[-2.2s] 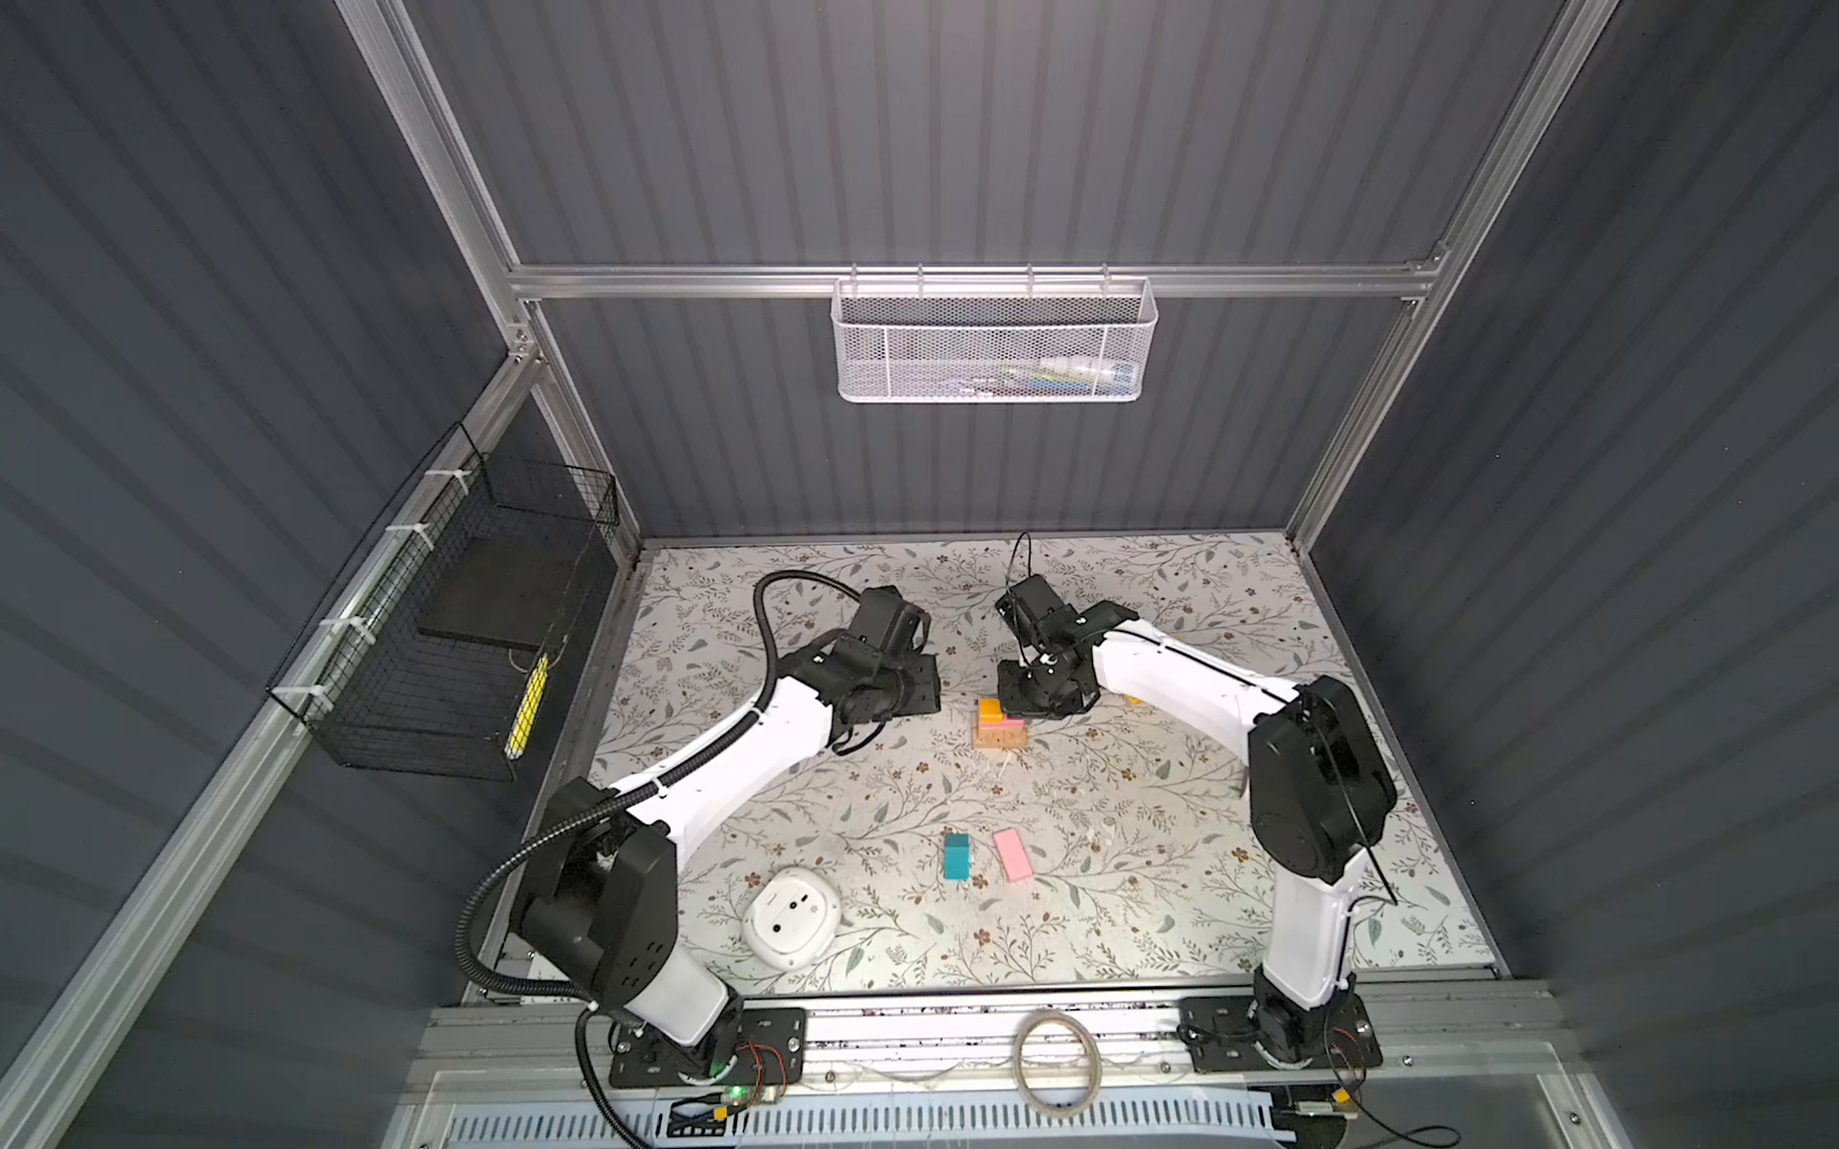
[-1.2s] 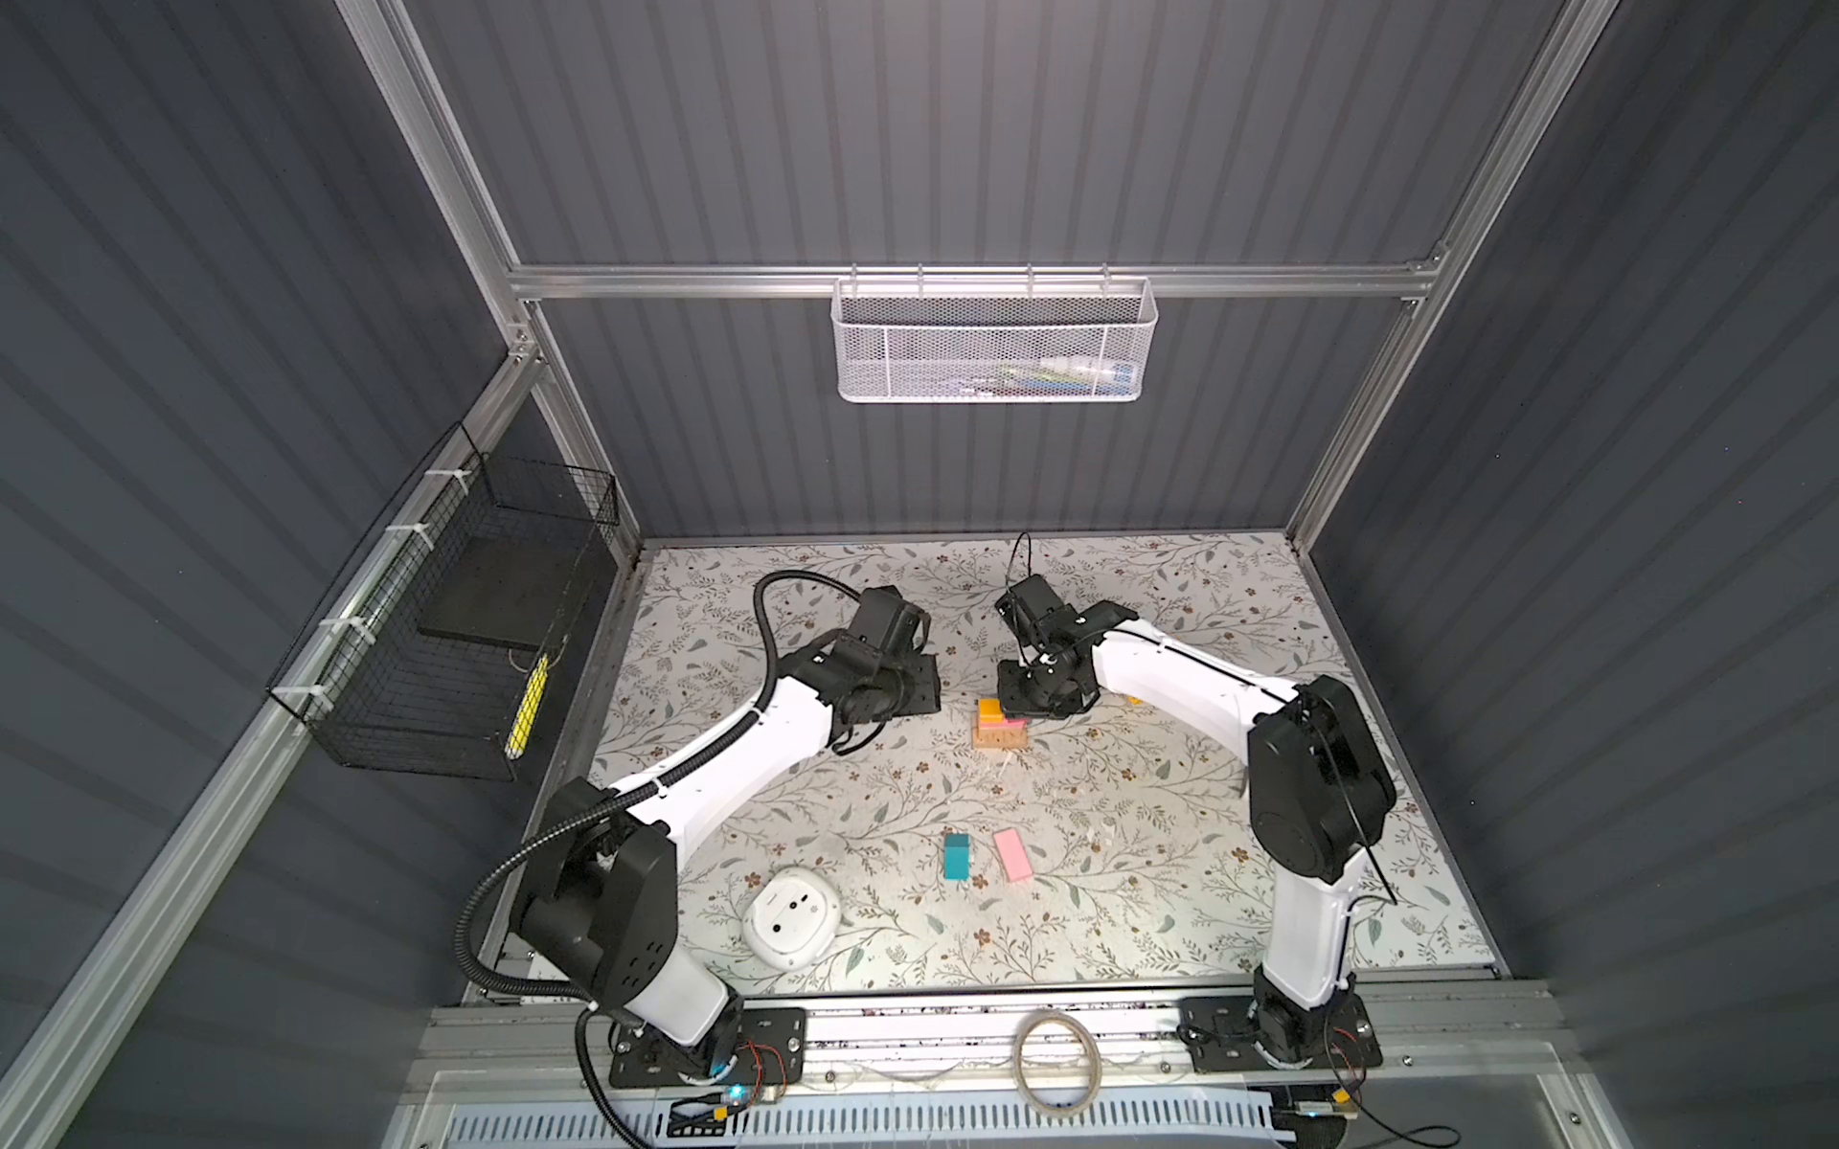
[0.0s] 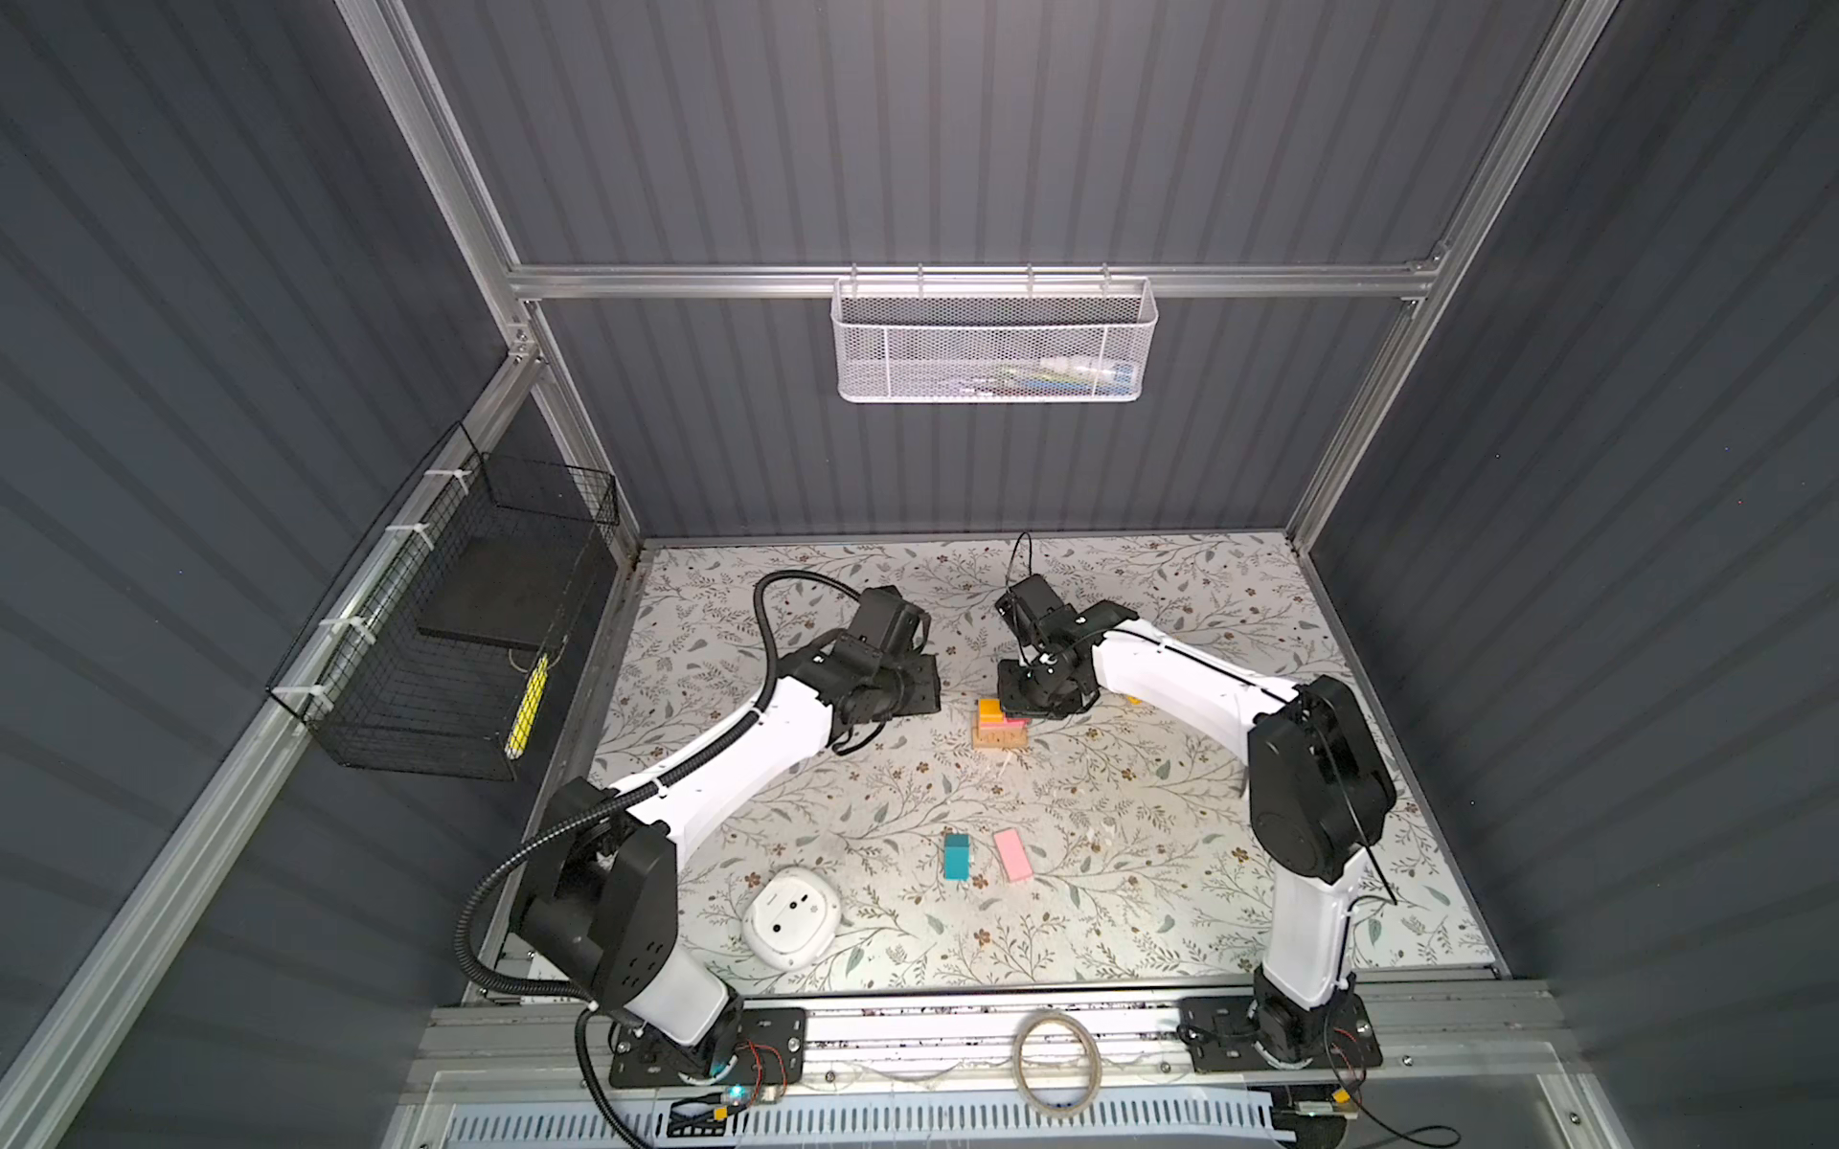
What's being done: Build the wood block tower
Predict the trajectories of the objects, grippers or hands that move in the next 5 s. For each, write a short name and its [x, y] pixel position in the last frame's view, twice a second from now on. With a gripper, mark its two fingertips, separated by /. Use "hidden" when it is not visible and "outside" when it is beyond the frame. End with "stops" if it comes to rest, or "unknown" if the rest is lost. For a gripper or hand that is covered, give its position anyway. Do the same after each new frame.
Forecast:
robot's left gripper: [901, 688]/[937, 684] [900, 687]/[935, 683] [900, 687]/[935, 683] [900, 688]/[935, 684] [905, 690]/[943, 686] [935, 704]/[965, 700] [947, 704]/[975, 700] [962, 702]/[988, 698] stops

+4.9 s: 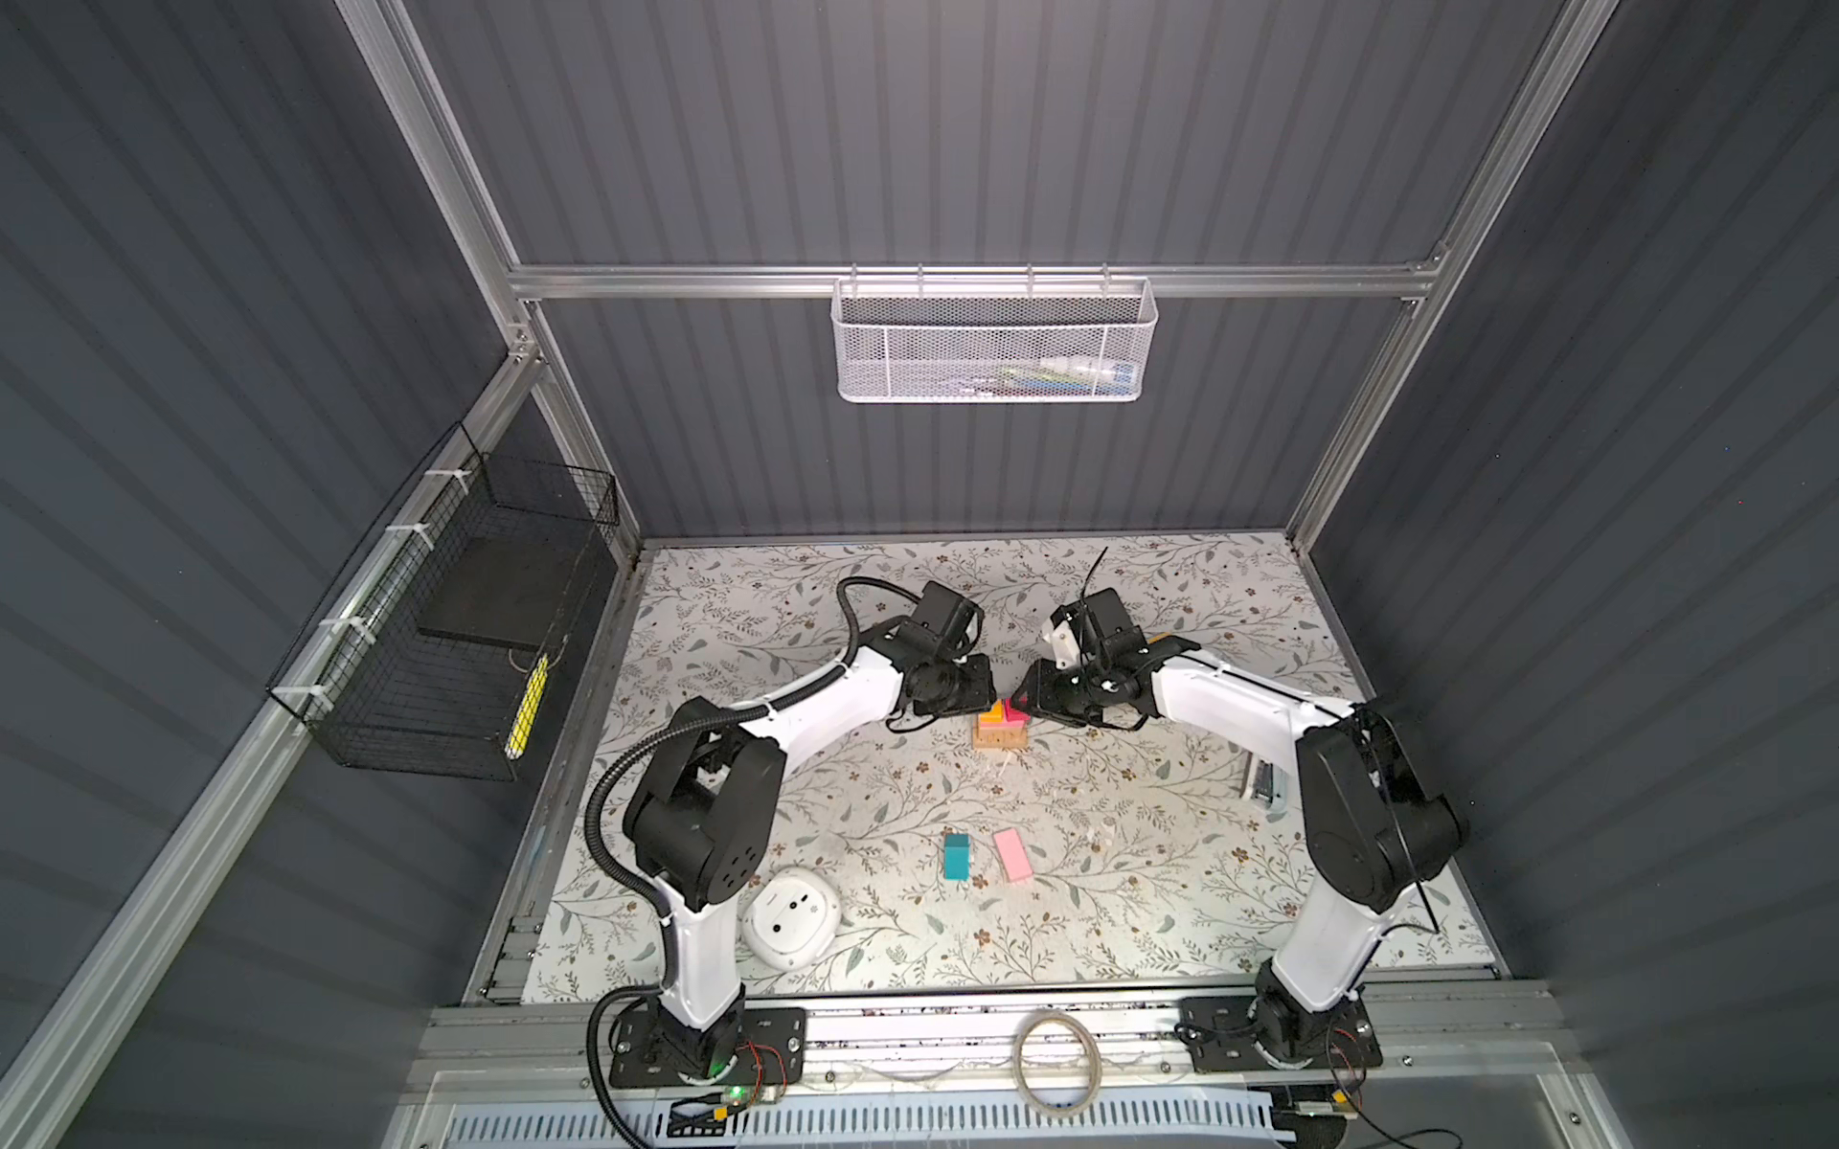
robot's left gripper: [975, 701]/[997, 697] [977, 701]/[997, 699] [979, 702]/[998, 699] [979, 704]/[998, 701] [980, 703]/[999, 700] [980, 703]/[999, 700] [980, 703]/[999, 700] [977, 704]/[1001, 700] [967, 705]/[1008, 699] [941, 682]/[991, 675] [915, 684]/[967, 678]
robot's right gripper: [1010, 703]/[1032, 709] [1007, 705]/[1026, 710] [1007, 705]/[1025, 710] [1005, 704]/[1026, 711] [1005, 701]/[1024, 707] [1006, 703]/[1024, 709] [1005, 700]/[1022, 705] [1006, 700]/[1028, 706] [1015, 687]/[1045, 696] [1045, 738]/[1079, 745] [1017, 853]/[1041, 853]

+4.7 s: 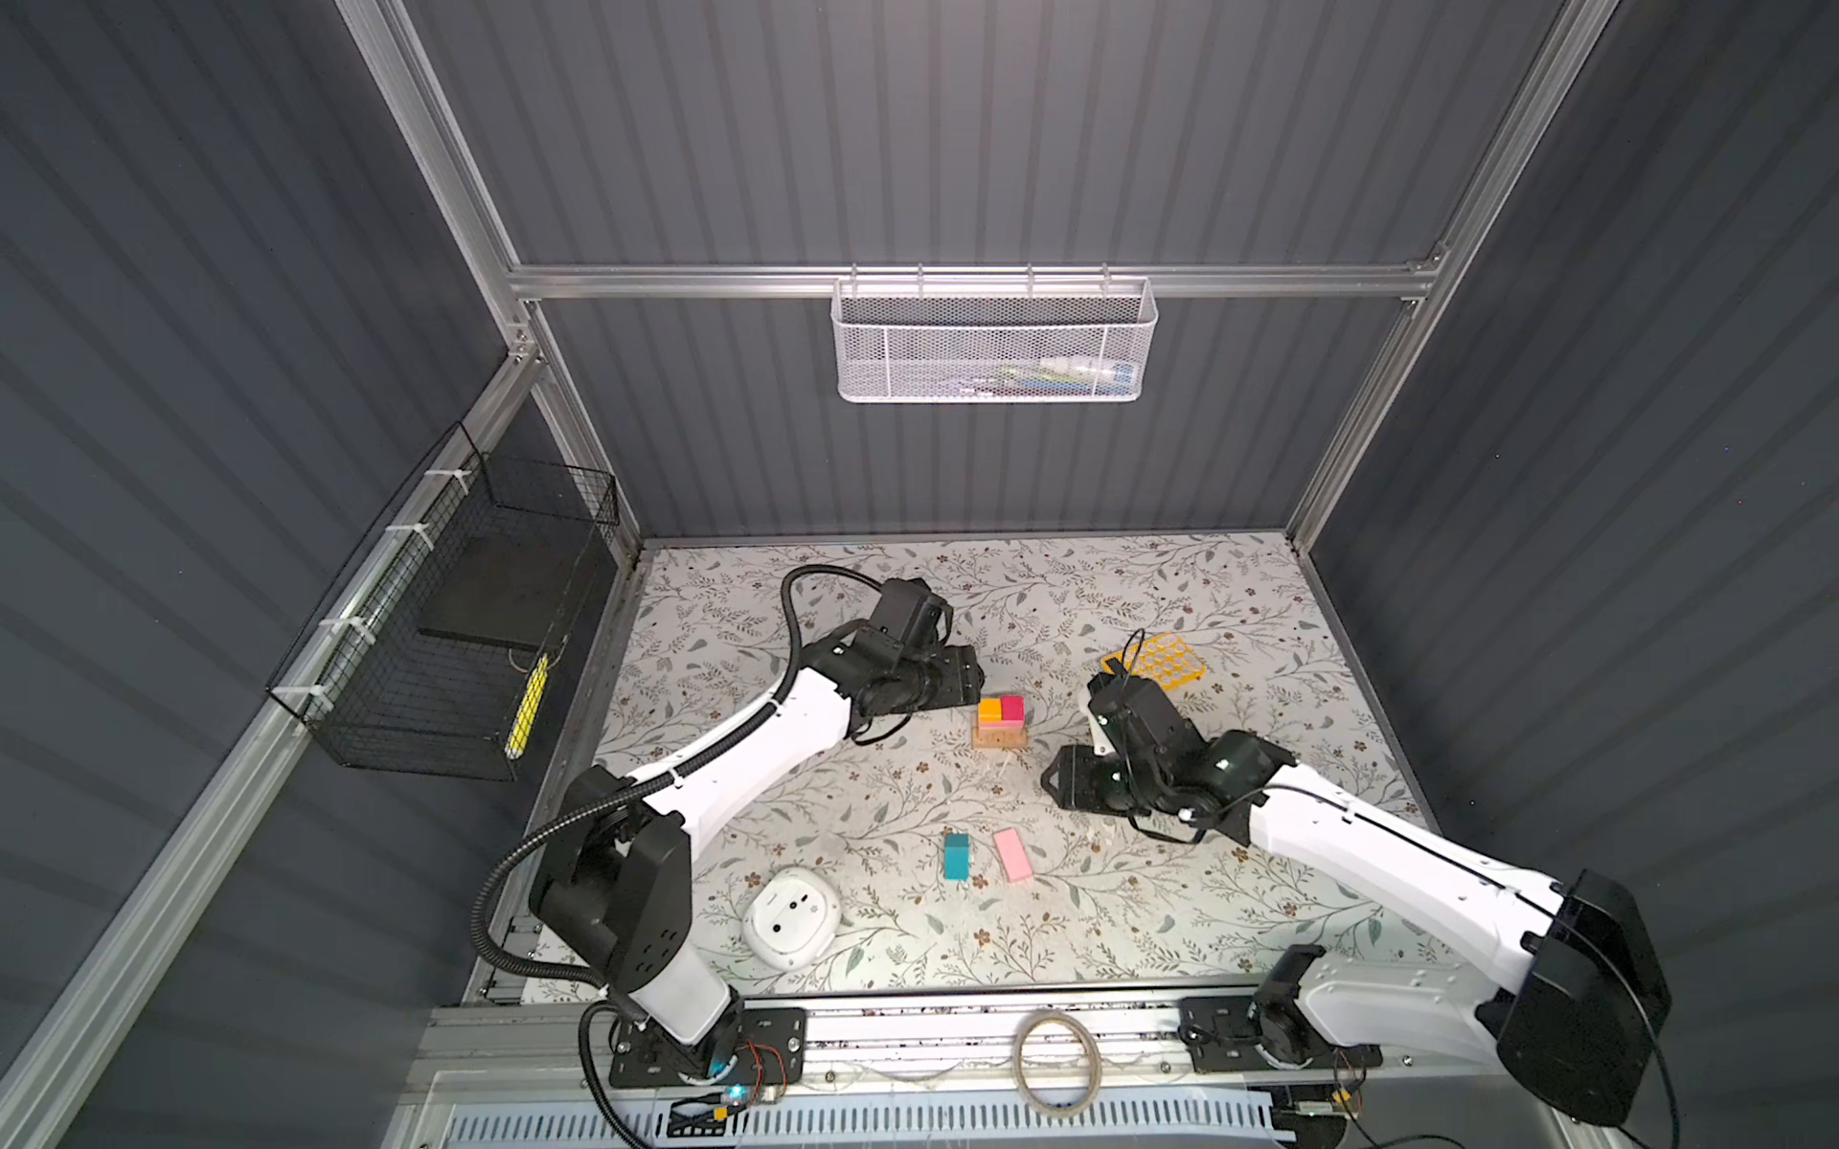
robot's left gripper: [933, 686]/[983, 679] [908, 685]/[960, 678] [896, 685]/[949, 678] [894, 685]/[948, 678] [891, 686]/[945, 680] [888, 688]/[942, 681] [887, 687]/[942, 681] [878, 683]/[936, 678] stops
robot's right gripper: [1042, 782]/[1074, 786] [1007, 878]/[1023, 877] [986, 884]/[994, 884] [996, 883]/[1000, 883] [1026, 881]/[1030, 881] [1056, 857]/[1061, 857] [1023, 848]/[1077, 845] [993, 835]/[1057, 836] [996, 828]/[1058, 834] [1002, 837]/[1054, 840] [1005, 839]/[1051, 842]

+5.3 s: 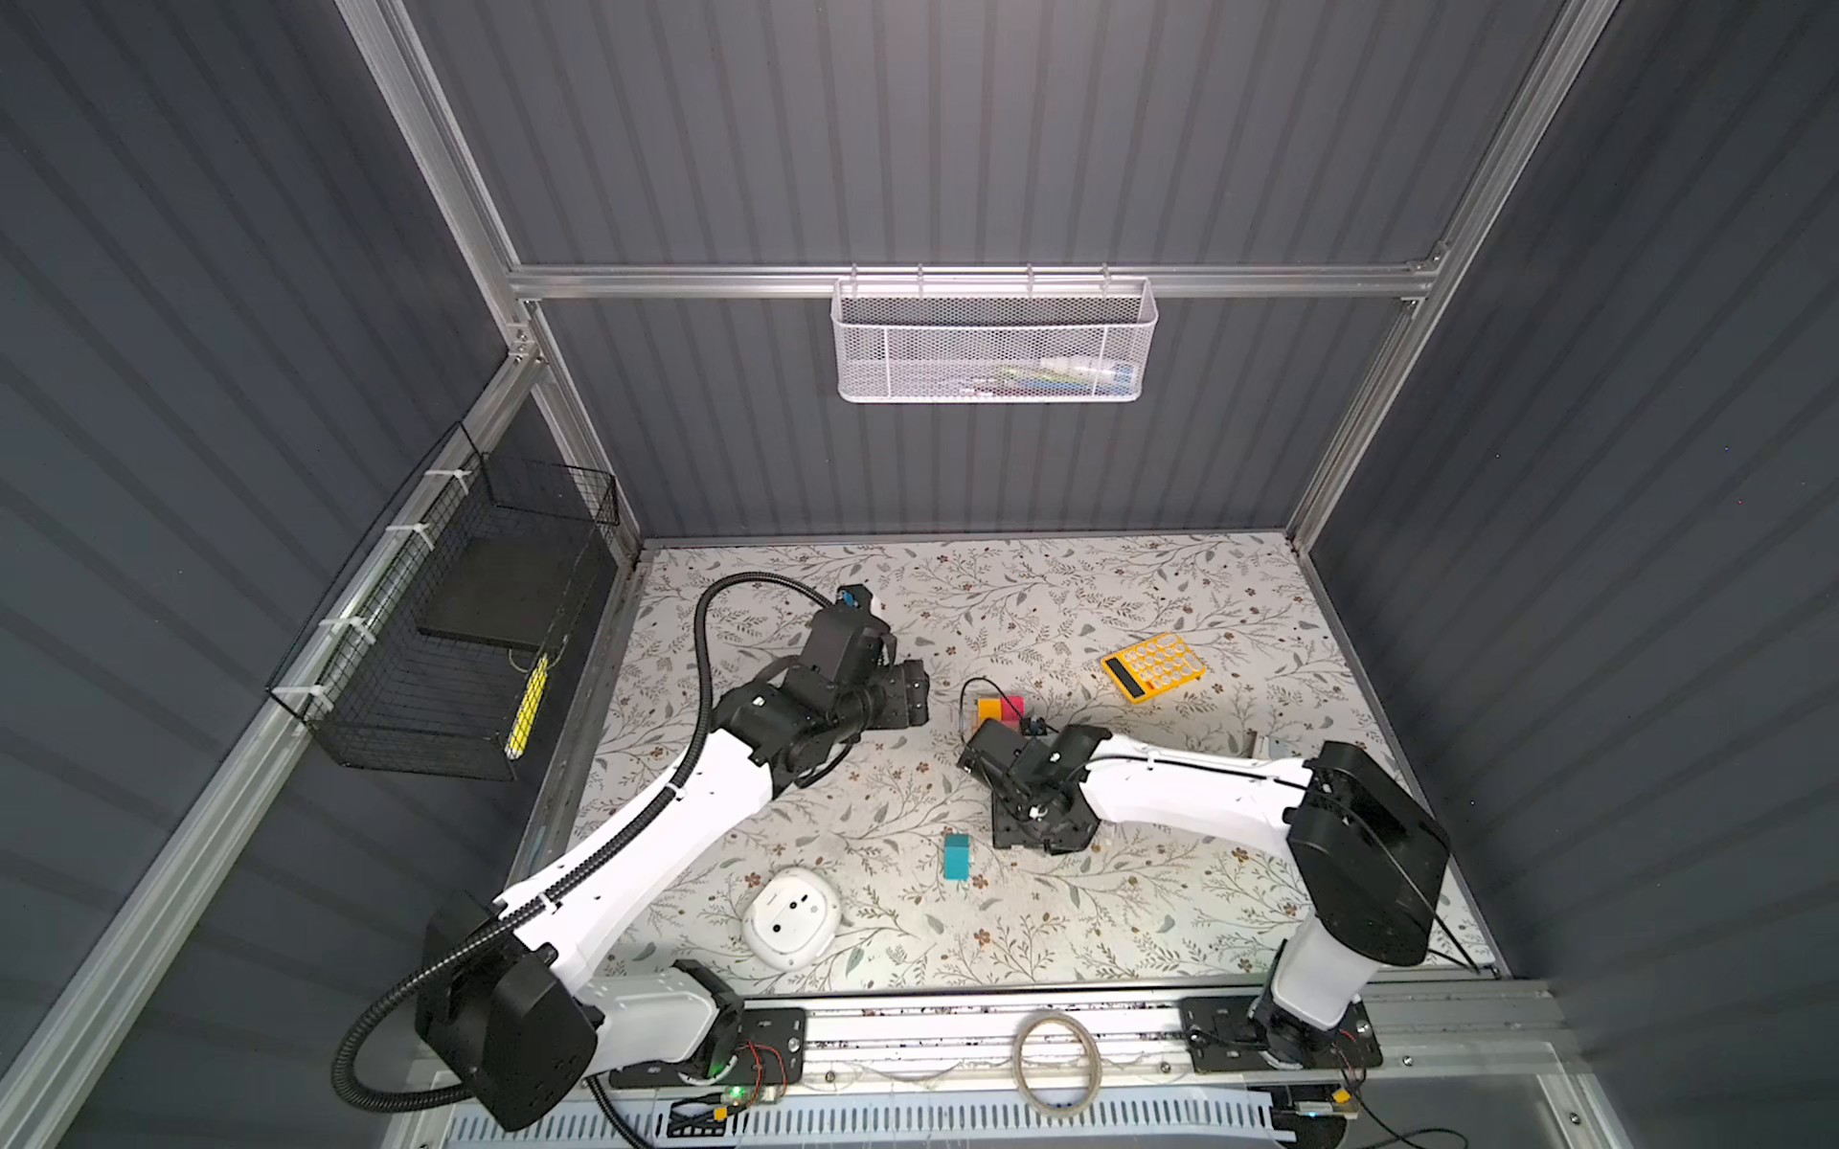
robot's left gripper: [864, 684]/[925, 681] [836, 687]/[895, 680] stops
robot's right gripper: [1006, 829]/[1053, 829] [1007, 733]/[1054, 733] [989, 699]/[1034, 695] stops

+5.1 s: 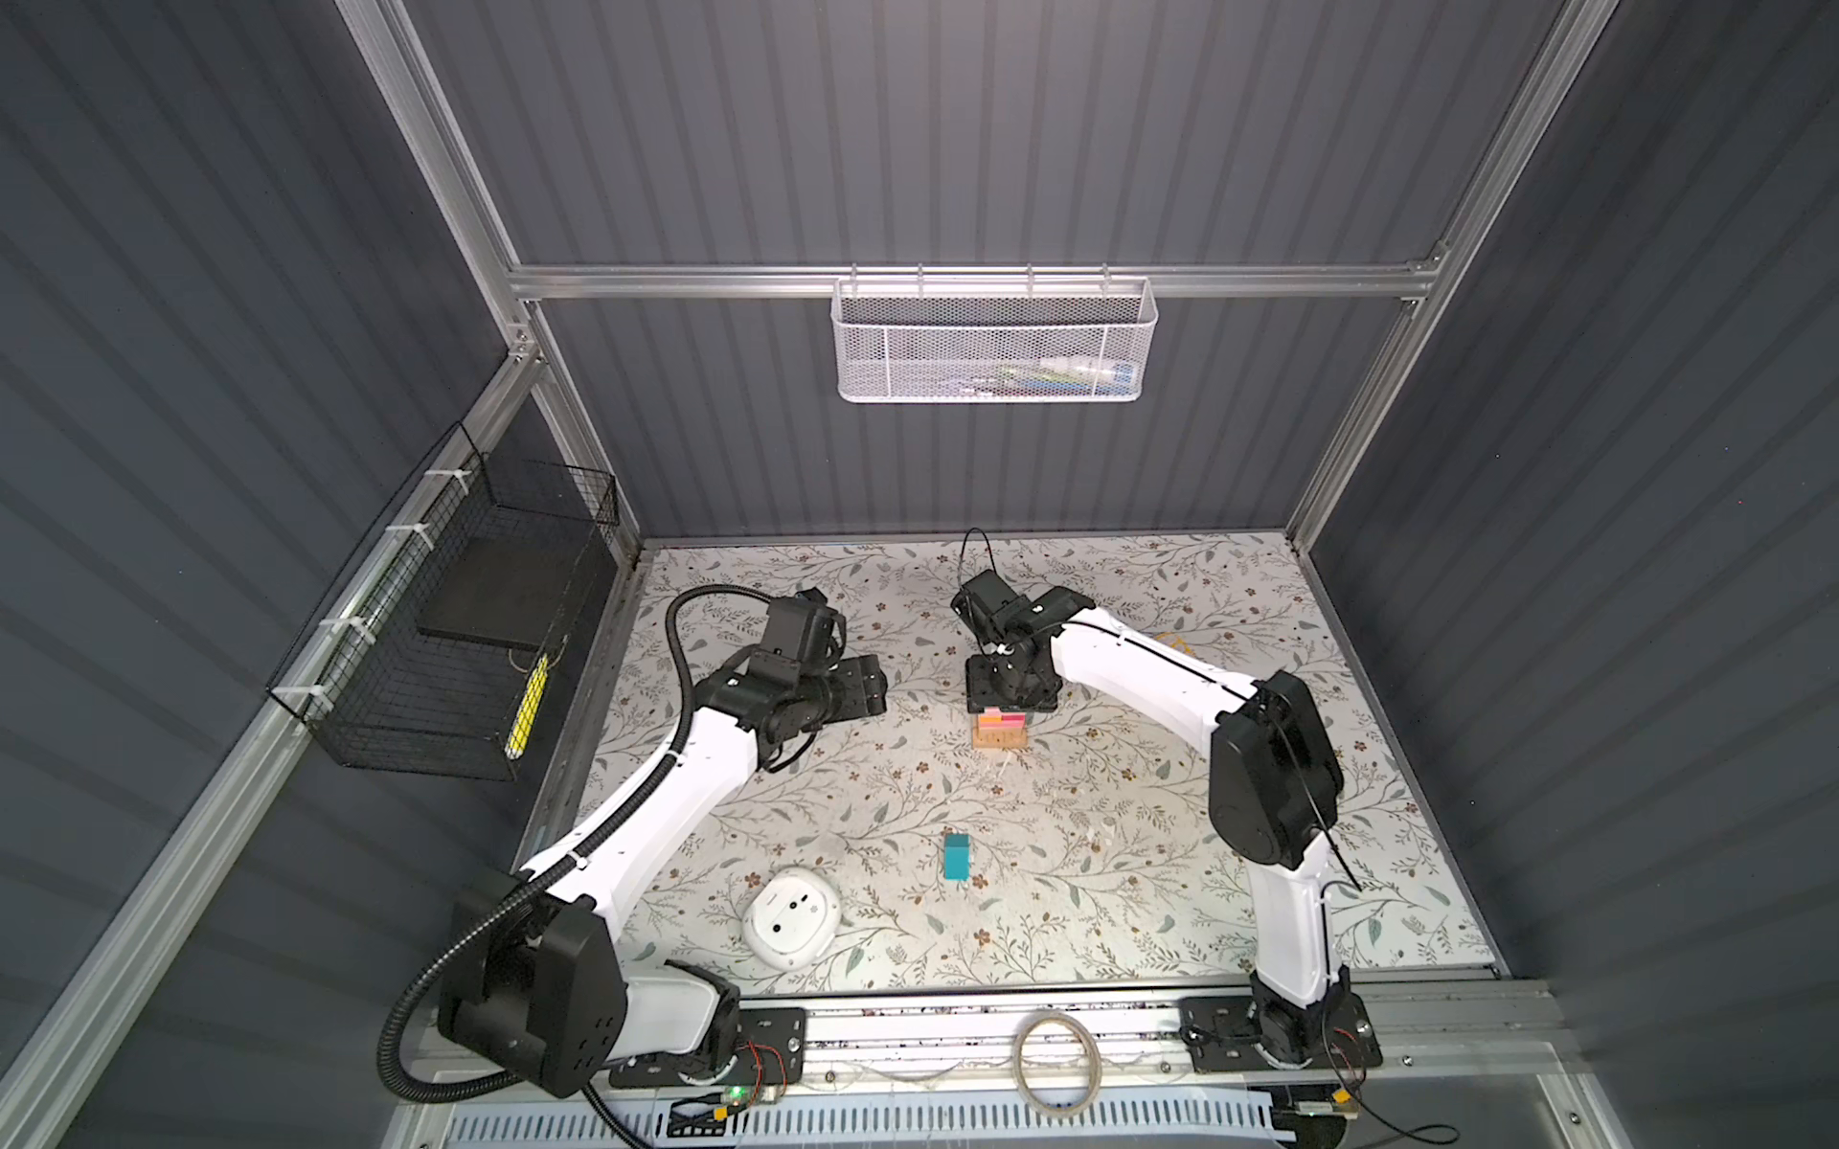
robot's left gripper: [828, 692]/[883, 682] [827, 691]/[881, 681] [826, 694]/[880, 684] [825, 696]/[879, 685] [827, 695]/[880, 685] [844, 713]/[890, 706] [909, 804]/[959, 813] [912, 832]/[969, 844] [915, 838]/[972, 848] [929, 849]/[976, 857] [937, 855]/[971, 861]
robot's right gripper: [976, 703]/[1023, 702] [975, 702]/[1024, 702] [976, 702]/[1023, 702] [970, 704]/[1030, 705] [999, 672]/[1072, 679] [1062, 655]/[1132, 671] [1117, 608]/[1178, 630] [1150, 616]/[1205, 641] stops

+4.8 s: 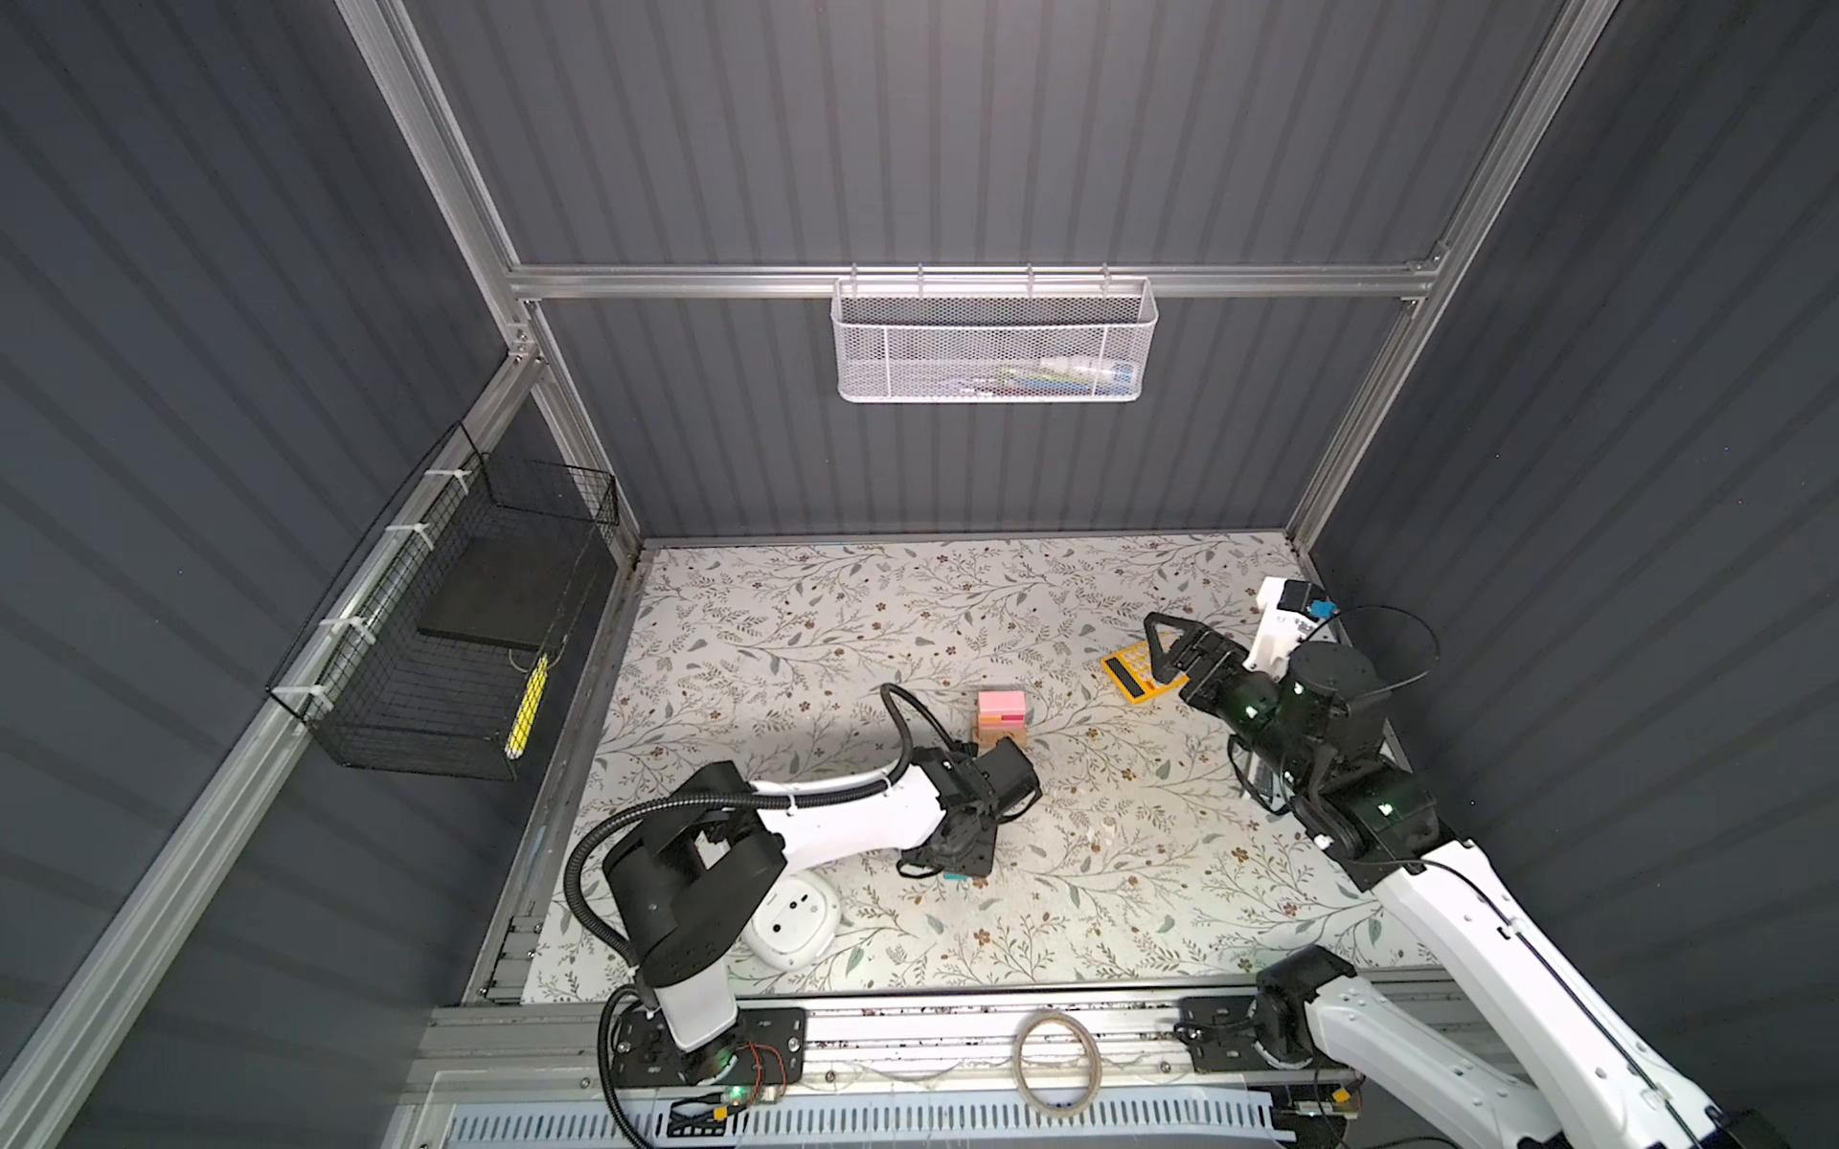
teal block: [957, 856] [957, 856] [957, 856] [957, 856] [957, 856] [957, 856] hidden hidden hidden [1006, 695] [1014, 701]
robot's left gripper: [937, 853]/[972, 859] [937, 856]/[968, 862] [936, 852]/[969, 858] [941, 851]/[967, 856] [938, 851]/[971, 856] [944, 851]/[965, 855] [953, 814]/[974, 818] [980, 684]/[1000, 695] [1004, 670]/[1017, 688] [1000, 684]/[1007, 702] [1010, 688]/[1013, 706]

